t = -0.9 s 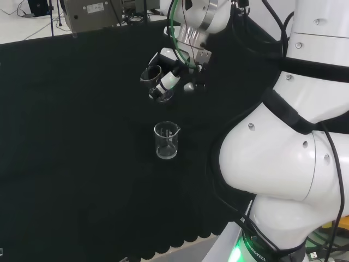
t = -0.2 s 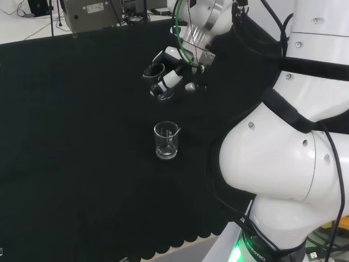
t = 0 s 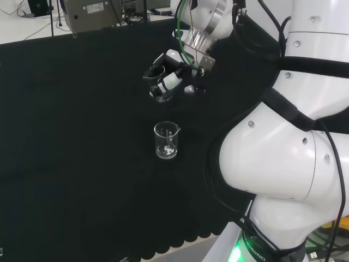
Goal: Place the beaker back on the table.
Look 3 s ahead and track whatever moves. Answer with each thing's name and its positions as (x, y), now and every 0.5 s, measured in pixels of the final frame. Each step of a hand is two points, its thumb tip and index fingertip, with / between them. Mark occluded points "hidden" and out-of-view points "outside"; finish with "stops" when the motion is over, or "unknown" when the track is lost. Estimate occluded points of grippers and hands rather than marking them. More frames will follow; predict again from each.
clear glass beaker: (159, 84) (156, 87) (157, 90) (156, 94) (156, 95) (155, 92) (158, 93)
white and black robot hand: (153, 93)/(147, 74) (151, 96)/(148, 76) (152, 98)/(148, 79) (150, 102)/(147, 85) (150, 103)/(146, 86) (149, 97)/(145, 75) (150, 92)/(146, 70)

